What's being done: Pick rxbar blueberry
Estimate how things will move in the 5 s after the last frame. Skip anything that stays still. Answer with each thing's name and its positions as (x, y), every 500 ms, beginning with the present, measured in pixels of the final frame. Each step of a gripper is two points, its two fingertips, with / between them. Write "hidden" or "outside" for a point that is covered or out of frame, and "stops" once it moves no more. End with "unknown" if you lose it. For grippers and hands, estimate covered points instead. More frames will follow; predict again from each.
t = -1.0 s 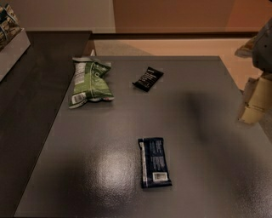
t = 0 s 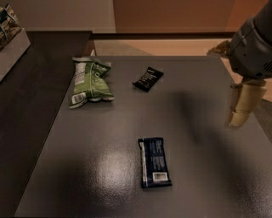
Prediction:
dark blue RXBAR blueberry bar: (154, 163) (154, 163) (154, 163) (154, 163) (154, 163) (154, 163) (154, 163) (154, 163) (154, 163) (155, 159) (154, 147)
robot gripper: (208, 53)/(230, 127) (178, 69)/(223, 134) (148, 85)/(216, 141) (137, 113)/(217, 147) (132, 138)/(216, 158) (128, 157)/(213, 167) (125, 165)/(206, 173) (126, 166)/(192, 173) (133, 166)/(178, 170) (143, 162)/(172, 166) (142, 151)/(171, 155)

